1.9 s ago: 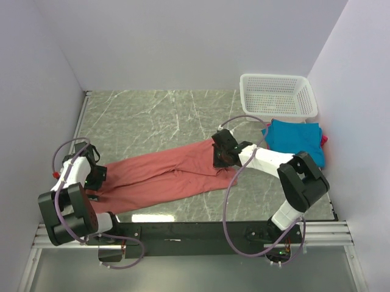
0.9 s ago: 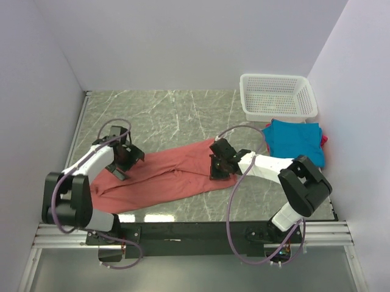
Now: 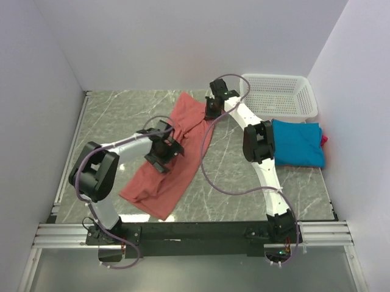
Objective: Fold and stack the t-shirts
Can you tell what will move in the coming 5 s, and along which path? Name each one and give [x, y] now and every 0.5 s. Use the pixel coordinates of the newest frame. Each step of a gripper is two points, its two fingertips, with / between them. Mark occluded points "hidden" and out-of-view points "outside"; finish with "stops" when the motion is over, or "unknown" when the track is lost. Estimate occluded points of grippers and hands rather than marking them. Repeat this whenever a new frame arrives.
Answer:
salmon red t-shirt: [173, 157] [185, 163] [184, 163] [183, 163] [184, 163] [187, 155] [188, 153] [188, 153] [188, 153] [188, 148] [189, 142]
robot's left gripper: [169, 171]/[183, 156] [174, 180]/[191, 168] [170, 210]/[188, 205] [173, 223]/[193, 227] [156, 180]/[176, 173] [150, 196]/[169, 188] [155, 209]/[165, 204] [158, 209]/[158, 209] [159, 210]/[159, 210] [157, 213]/[157, 213] [165, 197]/[165, 197]
robot's right gripper: [205, 120]/[205, 120] [205, 109]/[205, 109] [201, 130]/[202, 130] [201, 147]/[202, 147] [197, 159]/[198, 159] [200, 139]/[201, 139] [200, 138]/[215, 139] [204, 197]/[219, 197] [202, 206]/[210, 207] [213, 212]/[213, 212] [209, 197]/[209, 197]

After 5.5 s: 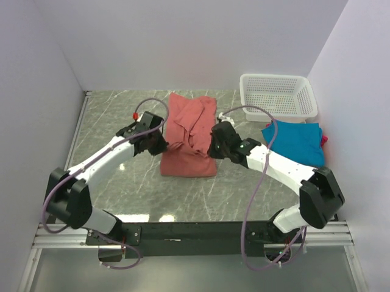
salmon red t-shirt: [190, 136] [190, 134] [190, 133] [190, 133] [190, 133] [190, 133] [193, 139] [195, 144] [195, 147] [192, 146] [190, 138]
robot's left gripper: [167, 149]/[167, 149] [168, 136]/[168, 136] [165, 133]/[174, 129] [156, 143]/[173, 134] [158, 173]/[169, 166] [169, 168]/[169, 168] [164, 182]/[164, 182] [160, 174]/[168, 169] [167, 180]/[167, 180] [162, 176]/[162, 176] [159, 128]/[159, 128]
robot's right gripper: [209, 152]/[209, 152] [210, 139]/[210, 139] [207, 132]/[215, 134] [204, 141]/[218, 144] [210, 166]/[220, 169] [211, 168]/[213, 169] [213, 178]/[213, 178] [215, 184]/[215, 184] [216, 185]/[216, 185] [219, 185]/[219, 185] [220, 133]/[220, 133]

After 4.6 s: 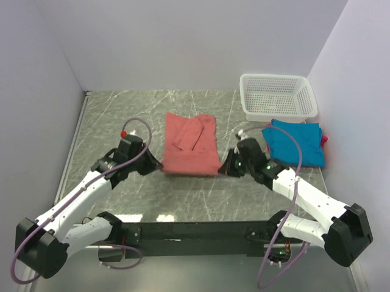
salmon red t-shirt: [191, 146] [190, 136] [191, 130] [192, 129] [192, 129] [193, 130] [198, 140] [227, 149] [235, 153] stops
robot's left gripper: [162, 165]/[162, 165] [159, 119]/[159, 119] [164, 105]/[164, 105] [158, 107]/[172, 98] [149, 119]/[164, 109] [143, 137]/[159, 126] [138, 138]/[154, 127] [136, 139]/[152, 127] [134, 139]/[150, 128] stops
robot's right gripper: [219, 171]/[219, 171] [218, 127]/[218, 127] [215, 111]/[215, 111] [209, 107]/[220, 113] [208, 120]/[221, 123] [206, 130]/[210, 130] [217, 143]/[217, 143] [253, 143]/[253, 143] [253, 154]/[258, 153] [251, 155]/[262, 156] [249, 155]/[249, 155]

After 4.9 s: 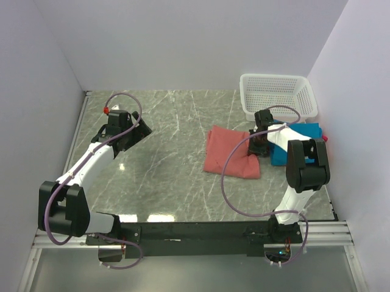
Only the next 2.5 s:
salmon red t-shirt: [232, 153] [240, 149] [259, 147] [279, 138] [289, 137] [293, 142]
robot's right gripper: [248, 155]/[251, 156] [252, 147]/[252, 147] [271, 139]/[271, 139] [291, 127]/[292, 127] [309, 125]/[309, 125] [313, 131]/[324, 131]

